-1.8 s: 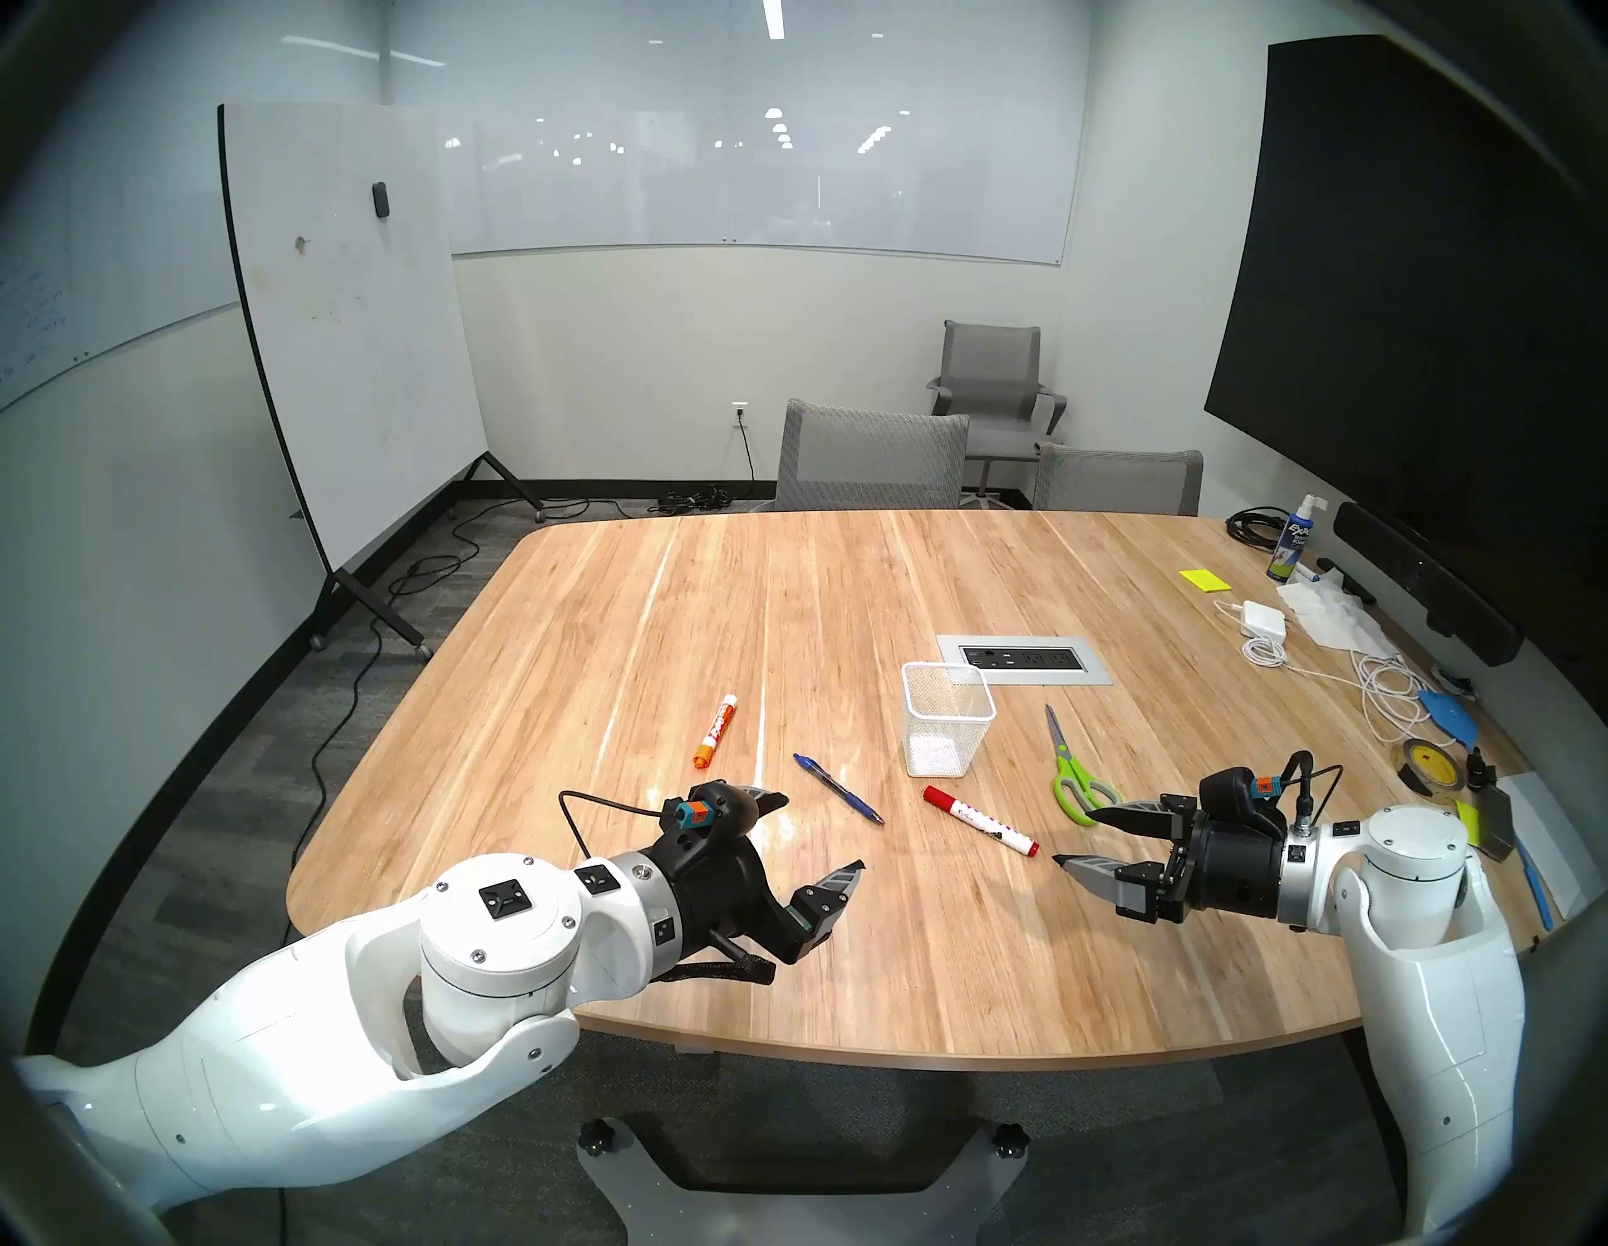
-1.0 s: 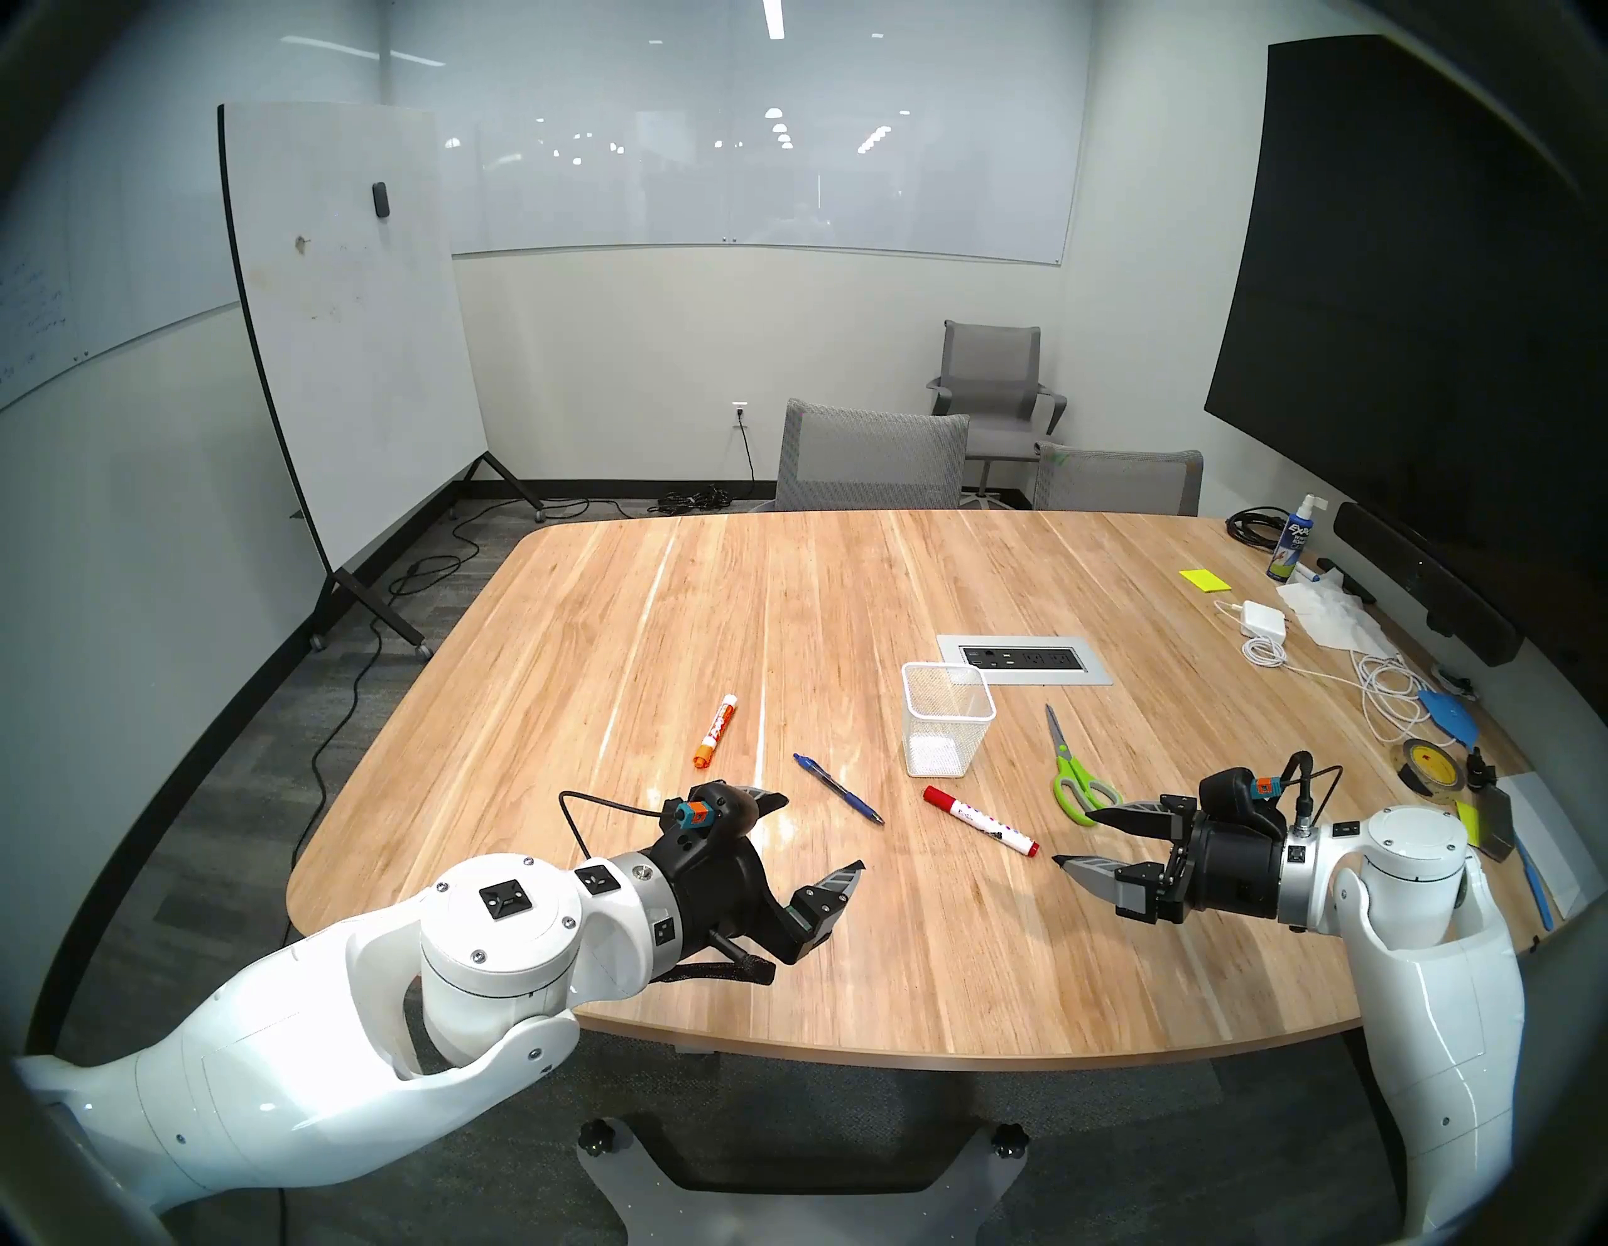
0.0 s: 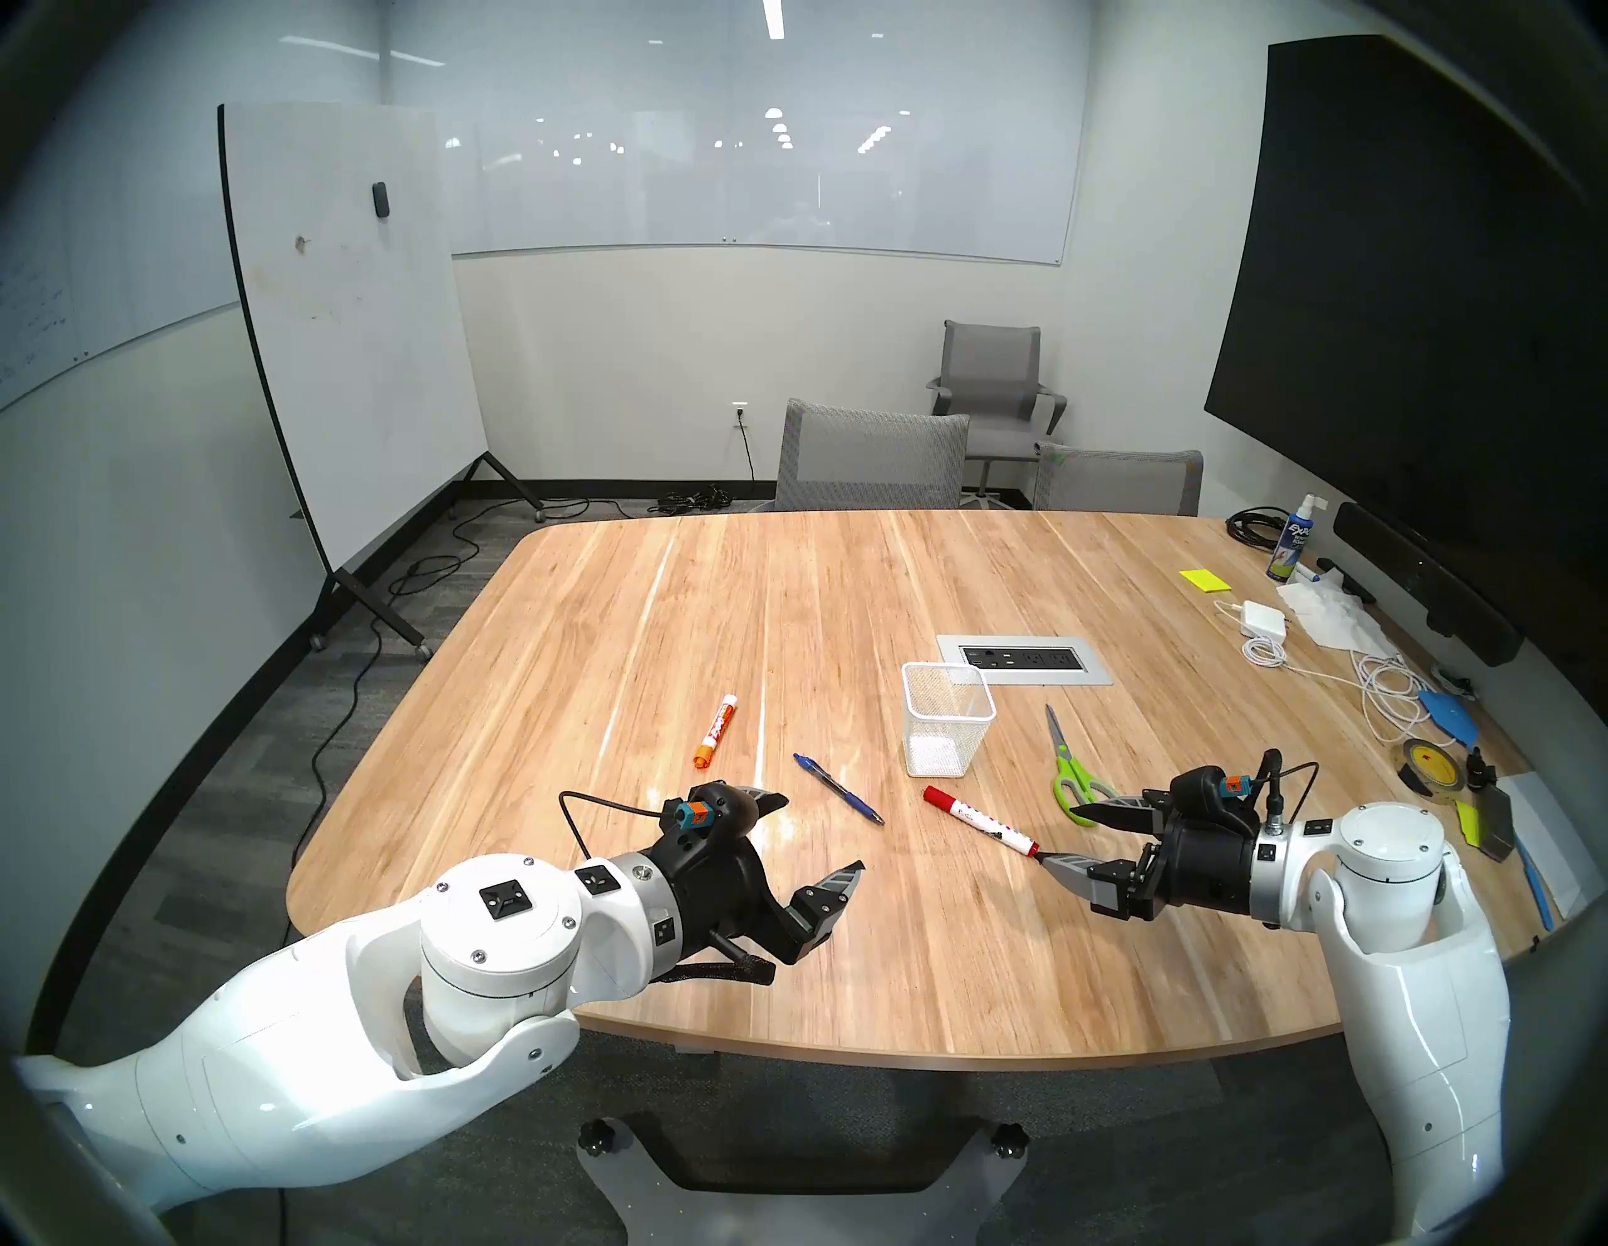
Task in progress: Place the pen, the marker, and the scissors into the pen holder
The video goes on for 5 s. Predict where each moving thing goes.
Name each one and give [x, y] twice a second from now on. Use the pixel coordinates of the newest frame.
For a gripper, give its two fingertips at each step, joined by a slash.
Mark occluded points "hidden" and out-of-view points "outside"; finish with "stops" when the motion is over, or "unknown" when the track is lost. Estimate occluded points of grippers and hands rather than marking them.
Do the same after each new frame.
robot's right gripper: [1074, 813]/[1038, 856] [1040, 796]/[1001, 840] [1027, 793]/[984, 830] [1019, 781]/[980, 819] [1021, 789]/[986, 830] [1019, 803]/[985, 845] [1012, 801]/[978, 843] [1007, 803]/[972, 847] [1001, 809]/[974, 842] [995, 819]/[982, 835] [1007, 819]/[1003, 825]

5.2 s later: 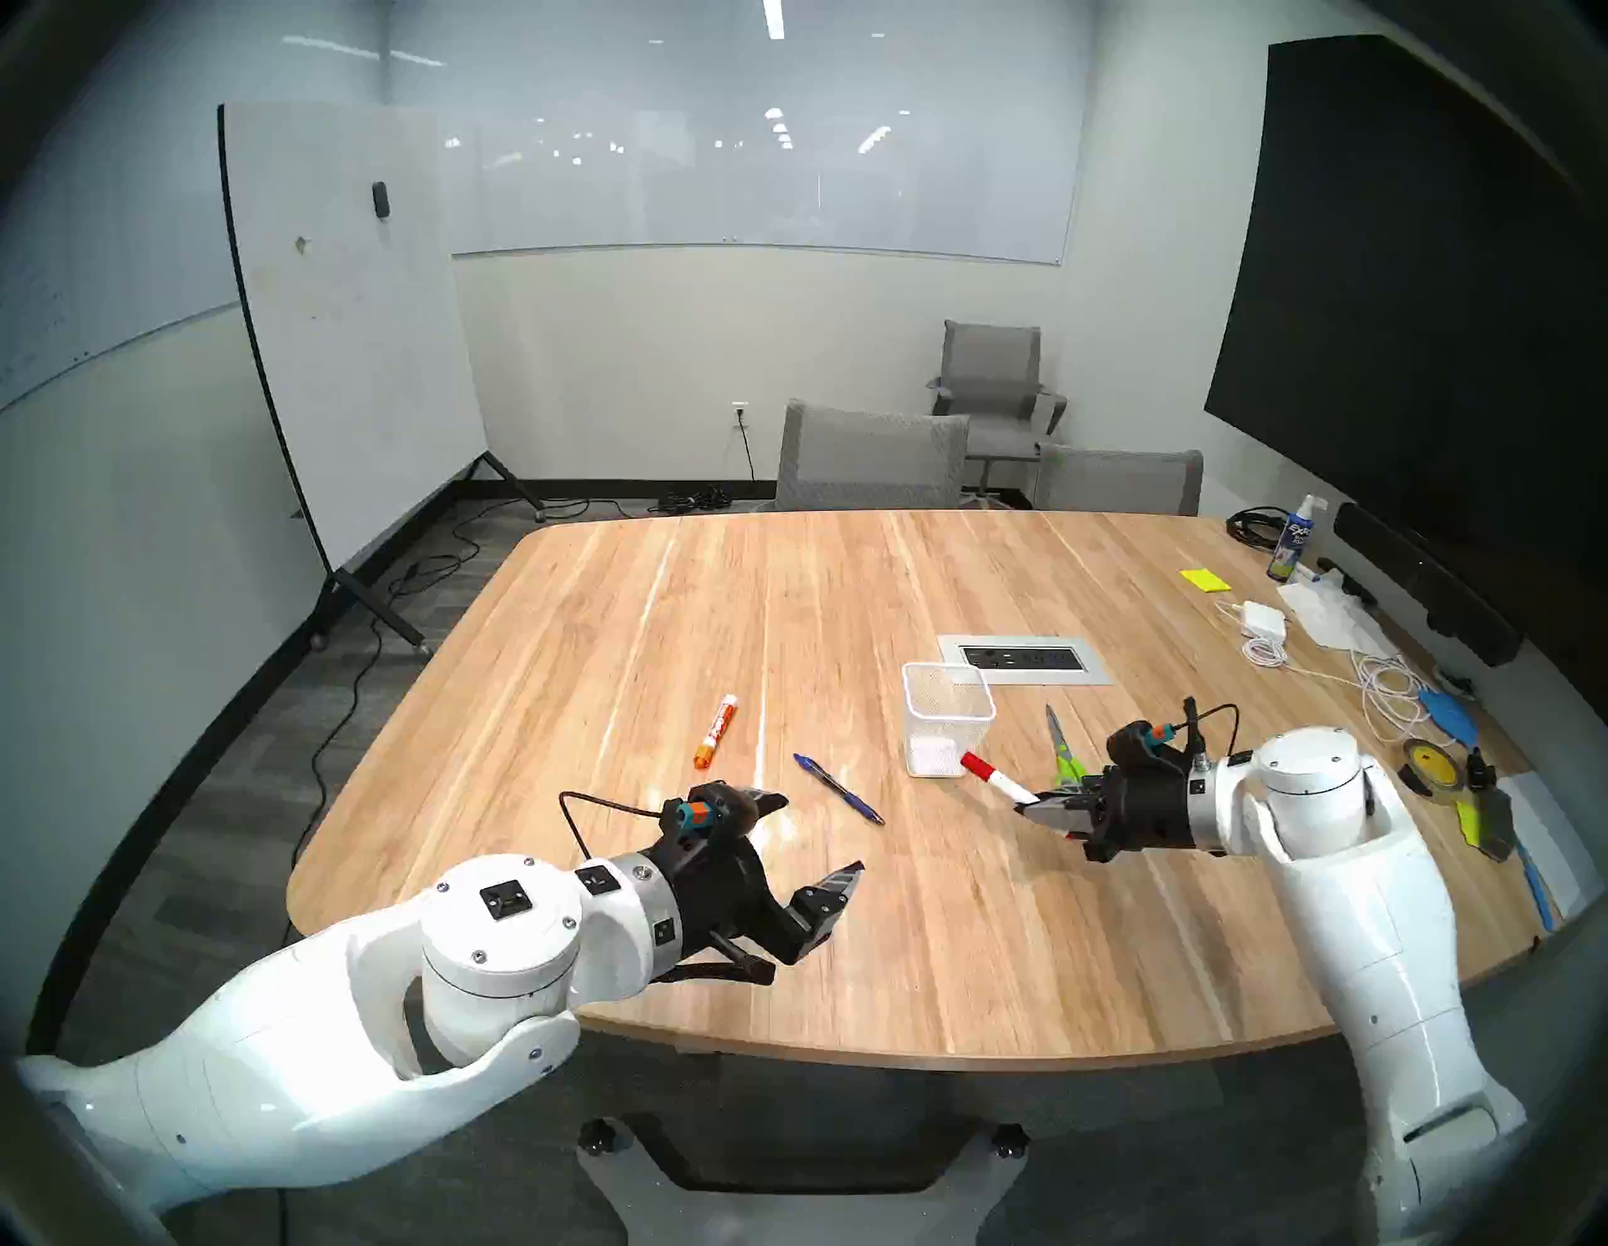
red and white marker: [1020, 794] [1078, 773] [1111, 806] [1105, 836] [1069, 830] [1062, 823] [1060, 817] [1059, 811] [1057, 806] stops
robot's left gripper: [790, 800]/[858, 859] [790, 801]/[858, 859] [790, 801]/[858, 859] [790, 801]/[858, 859] [798, 802]/[865, 861] [807, 792]/[864, 856] [837, 757]/[888, 819] [891, 743]/[945, 798] [951, 725]/[959, 732] [962, 724]/[964, 725] [988, 741]/[990, 742]
robot's right gripper: [1028, 802]/[1024, 807] [1092, 777]/[1089, 780] [1120, 821]/[1119, 825] [1110, 850]/[1110, 856] [1073, 842]/[1072, 847] [1066, 835]/[1066, 841] [1064, 831]/[1064, 836] [1064, 823]/[1063, 827] [1060, 818]/[1060, 822] stops

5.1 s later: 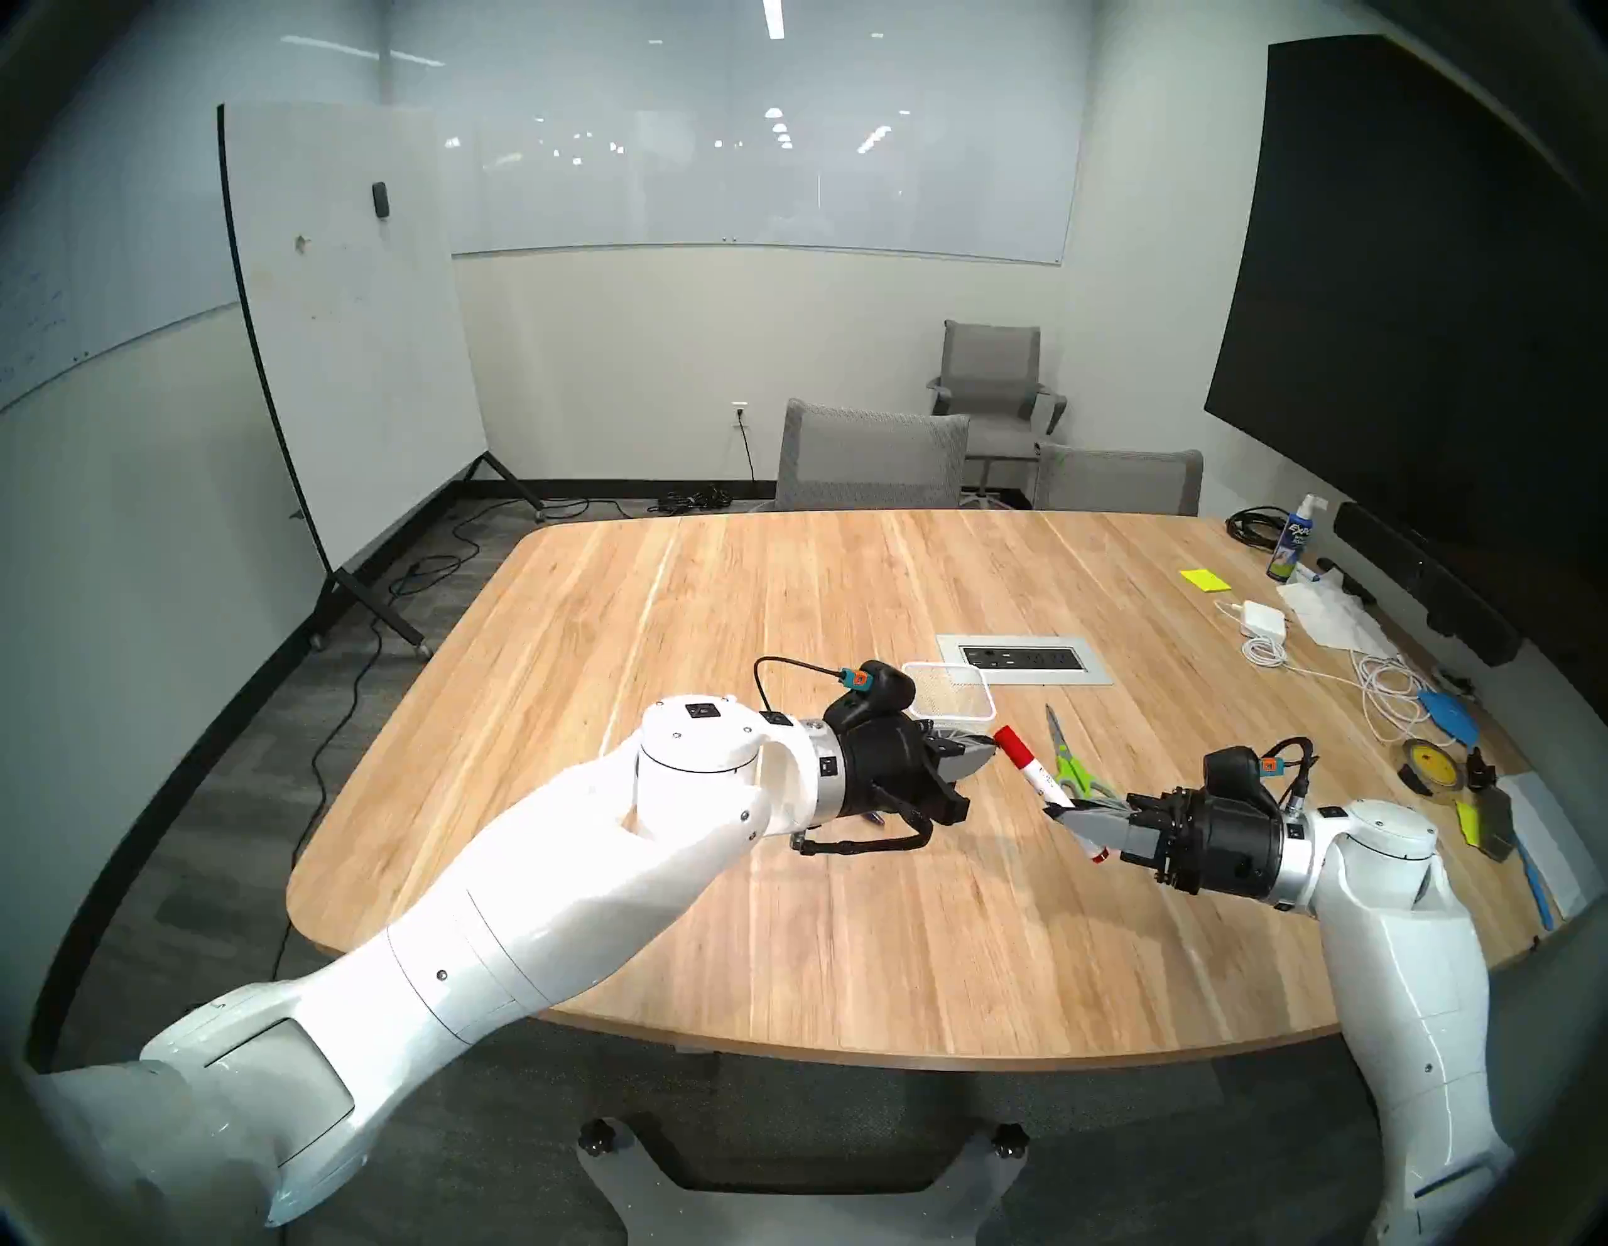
robot's left gripper: [996, 743]/[998, 744] [1009, 738]/[1011, 739] [1011, 728]/[1013, 730] [1015, 721]/[1017, 723] [1021, 718]/[1023, 720] [1023, 715]/[1025, 716] [1019, 706]/[1022, 707] [972, 705]/[975, 706] [1000, 736]/[1002, 737] [1013, 729]/[1015, 731] [1018, 725]/[1020, 727]
robot's right gripper: [1053, 808]/[1053, 812] [1046, 810]/[1046, 813] [1040, 813]/[1039, 817] [1032, 818]/[1031, 822] [1023, 821]/[1022, 824] [1012, 824]/[1011, 828] [1011, 822]/[1010, 826] [1024, 815]/[1023, 818] [1021, 810]/[1019, 813] stops

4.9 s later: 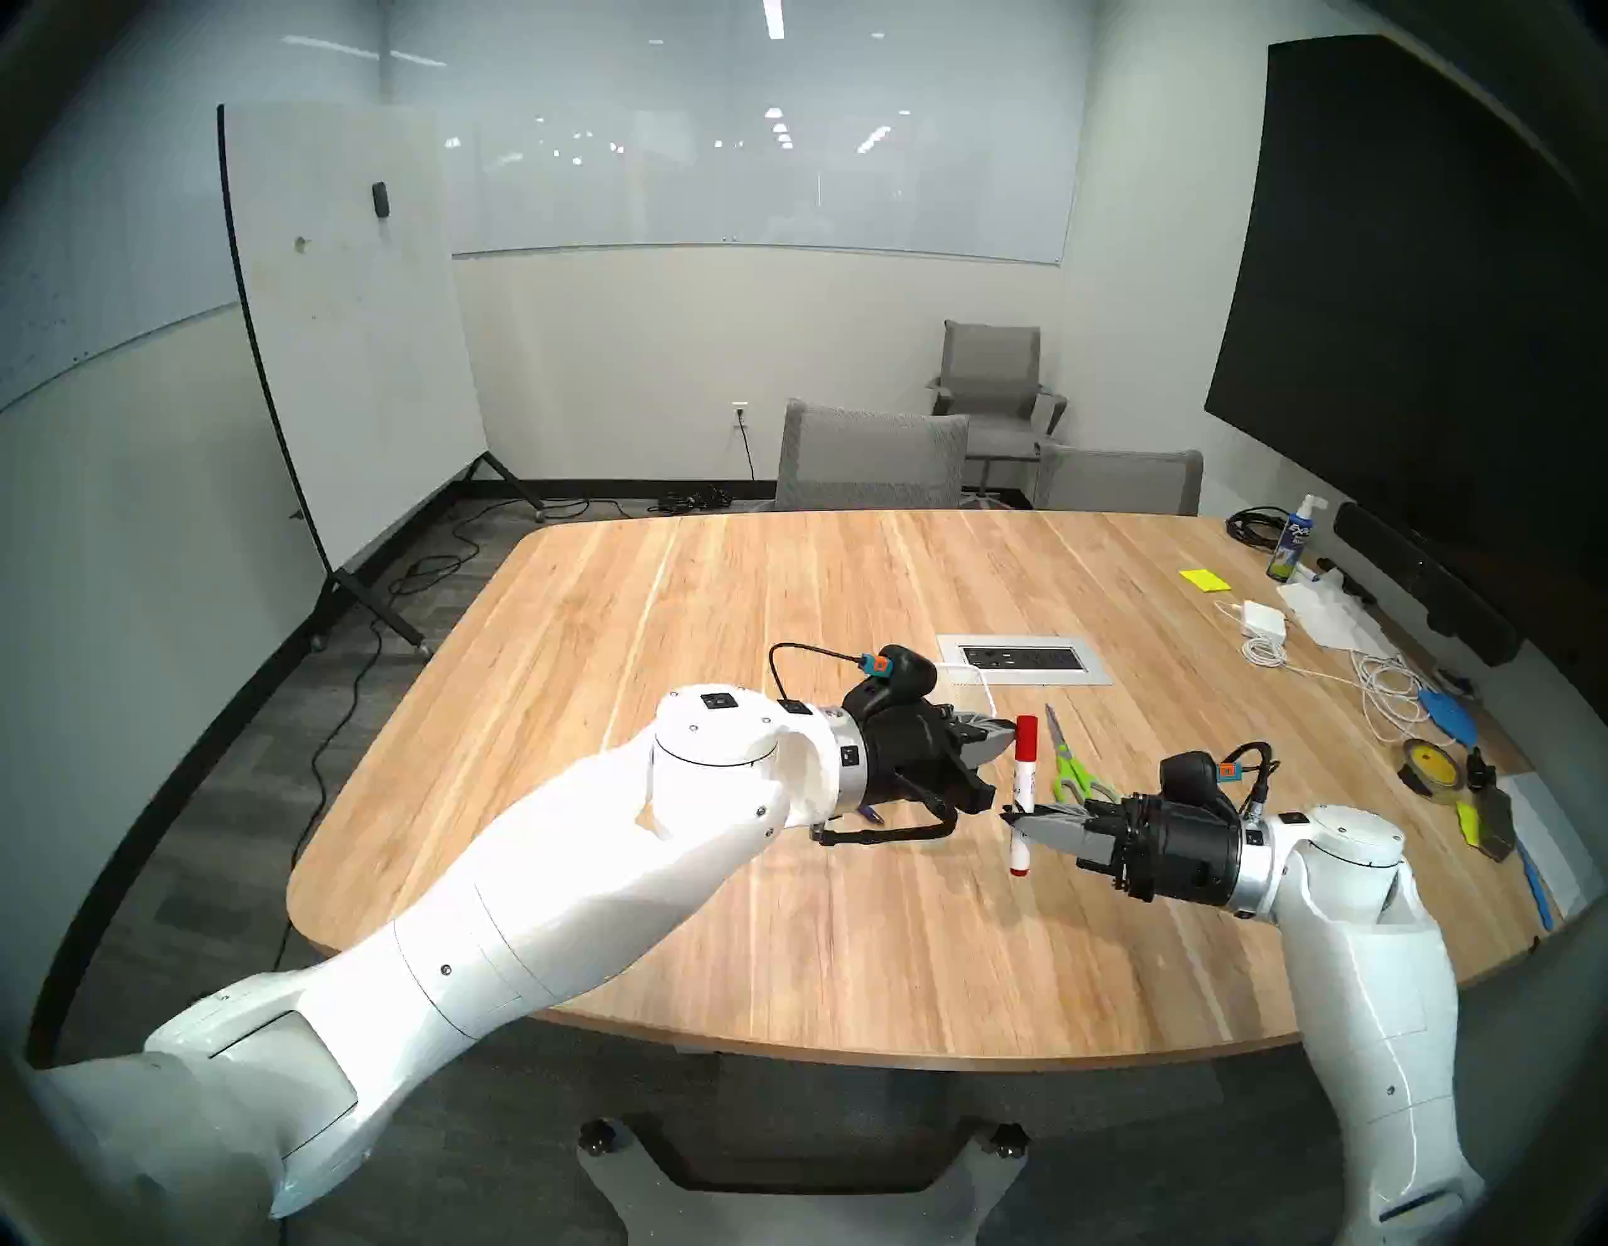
red and white marker: [1023, 796] [1023, 789] [1023, 789] [1028, 785] [1033, 782] [1040, 779] [1048, 794] [1041, 817] stops
robot's left gripper: [1017, 726]/[1019, 728] [1023, 723]/[1025, 724] [1048, 732]/[1051, 734] [1052, 728]/[1055, 730] [1027, 734]/[1029, 736] [1009, 746]/[1035, 771] [1005, 745]/[1054, 800] [1029, 760]/[1071, 811] [1044, 763]/[1083, 810] [1056, 767]/[1088, 807] [1060, 780]/[1091, 820]

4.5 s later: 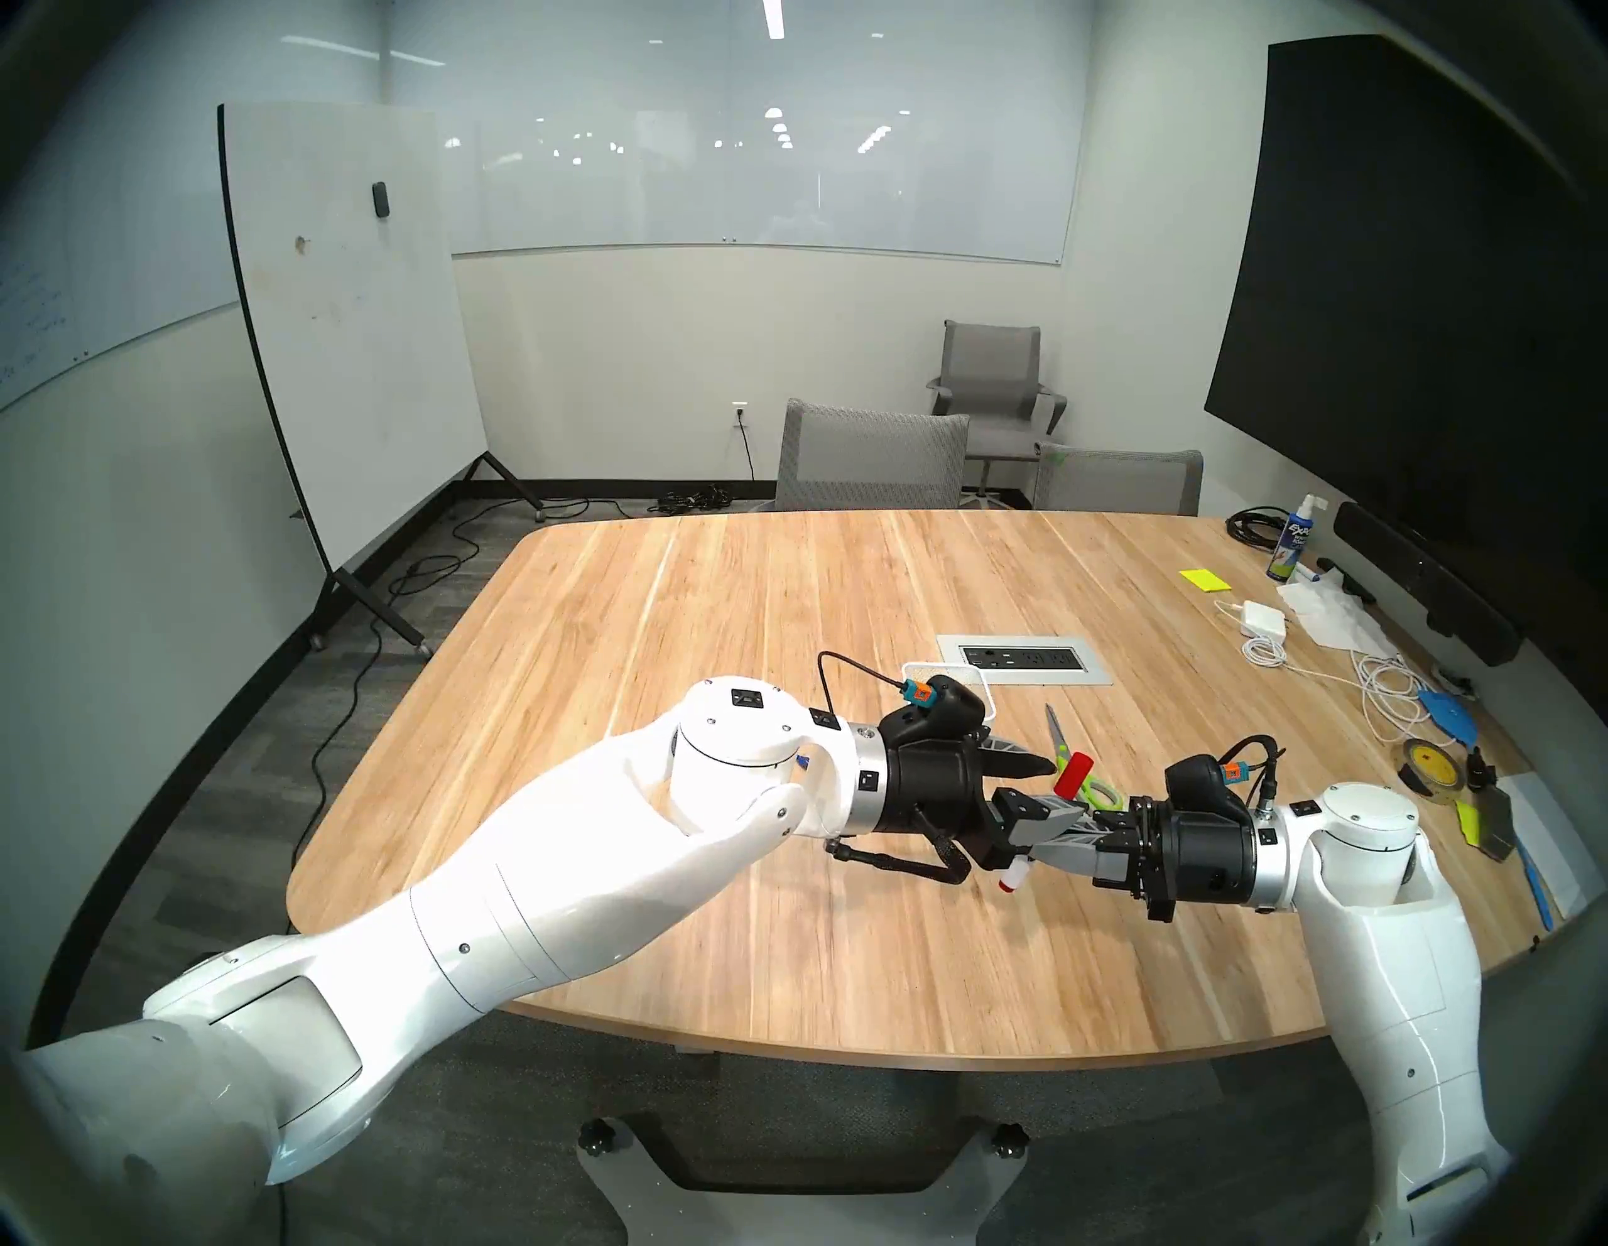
red and white marker: [1045, 821] [1048, 826] [1050, 831] [1055, 837] [1053, 831] [1039, 819] [1010, 798] [999, 783] [1008, 767] [1028, 760] [1039, 756]
robot's left gripper: [1056, 767]/[1088, 807] [1060, 780]/[1091, 820] [1066, 786]/[1089, 816] [1074, 795]/[1090, 816] [1075, 796]/[1085, 809] [1063, 783]/[1074, 794] [1027, 760]/[1038, 771] [1017, 747]/[1029, 757] [1028, 730]/[1040, 739] [1051, 726]/[1063, 735] [1064, 721]/[1077, 730]
robot's right gripper: [1021, 837]/[1021, 843] [1025, 840]/[1024, 845] [1026, 849]/[1026, 854] [1028, 854]/[1028, 859] [1030, 853]/[1030, 862] [1030, 831]/[1033, 884] [1034, 831]/[1036, 882] [1035, 856]/[1035, 858] [1017, 865]/[1017, 867] [994, 856]/[994, 857] [983, 831]/[982, 832]

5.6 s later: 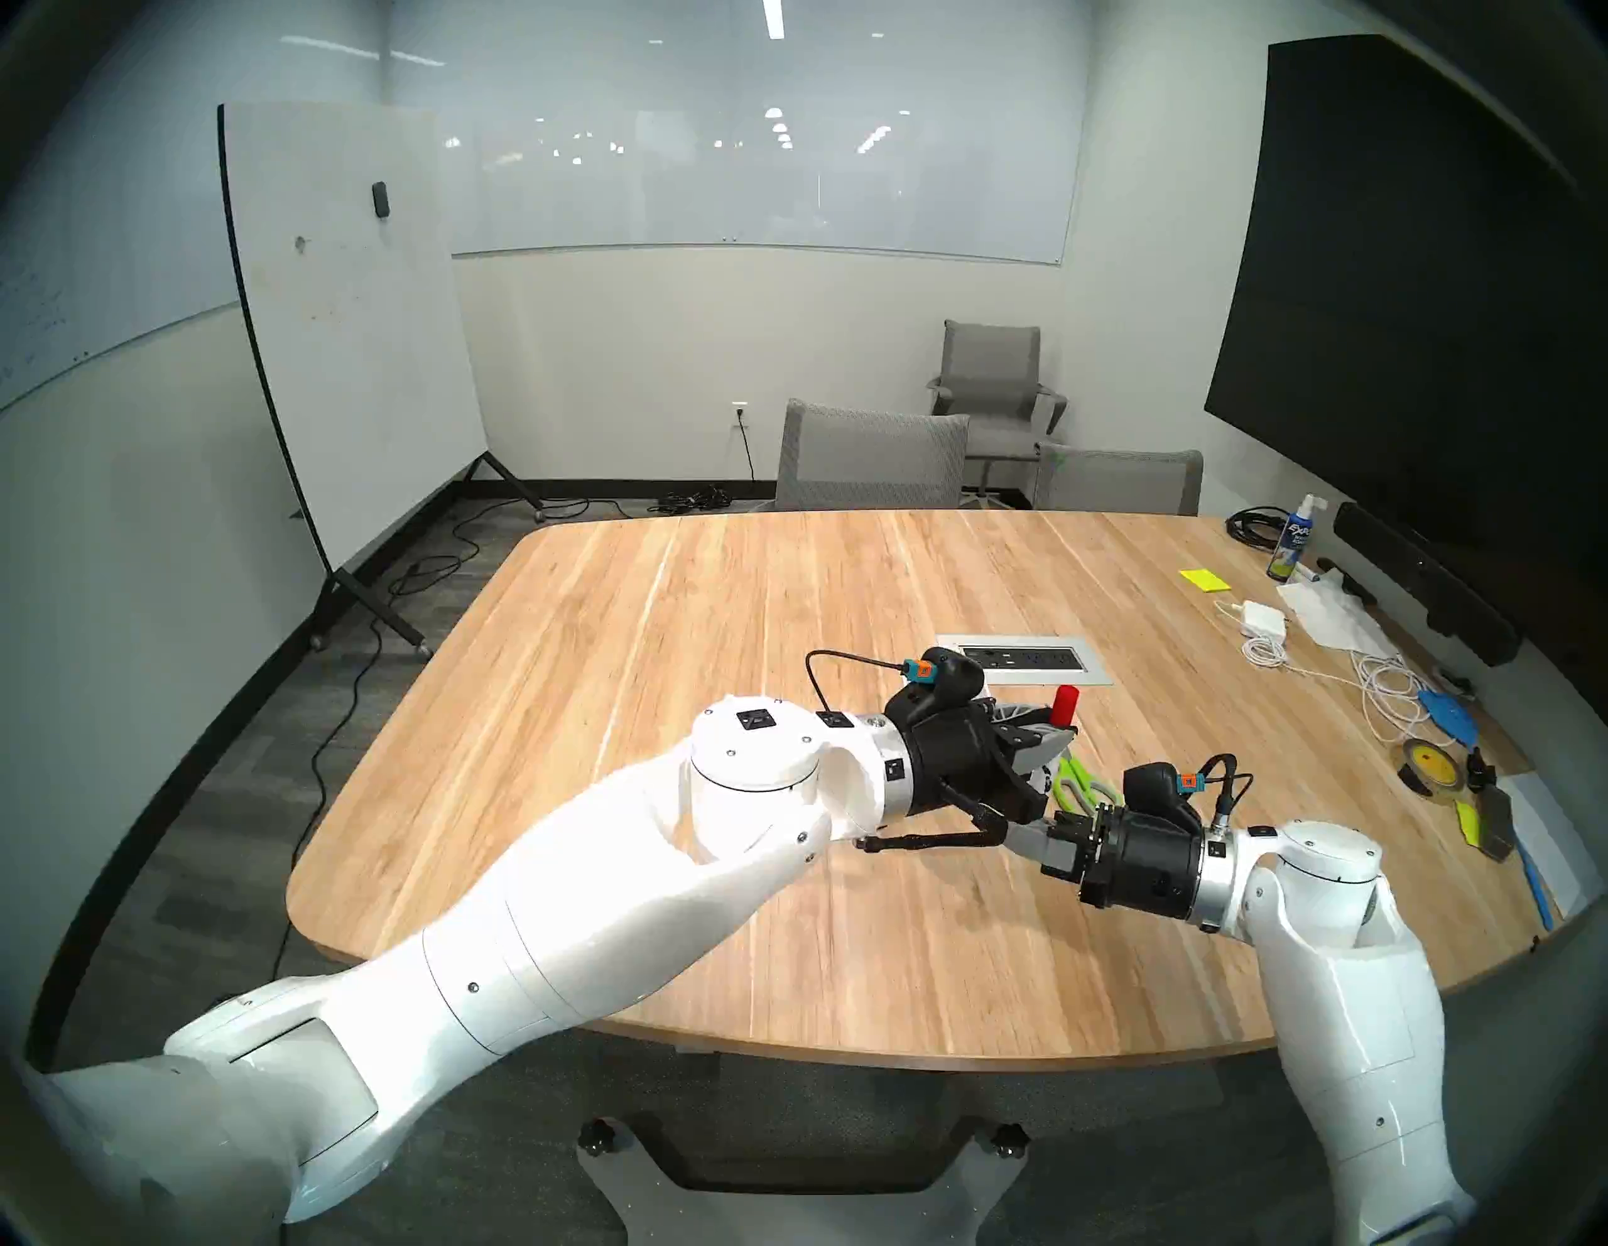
red and white marker: [1043, 756] [977, 748] [935, 733] [930, 720] [934, 711] [928, 703] [916, 693] [905, 683] [910, 658] [926, 640] [942, 630]
robot's left gripper: [1060, 718]/[1073, 727] [992, 713]/[1004, 722] [949, 698]/[961, 706] [949, 685]/[961, 693] [955, 678]/[967, 686] [955, 671]/[967, 678] [944, 657]/[956, 665] [918, 647]/[928, 653] [926, 623]/[936, 629] [941, 606]/[951, 612] [972, 593]/[982, 599]
robot's right gripper: [981, 824]/[981, 825] [997, 843]/[997, 844] [1016, 830]/[1015, 832] [1035, 806]/[1034, 807] [1065, 784]/[1035, 820] [1070, 777]/[1041, 816] stops

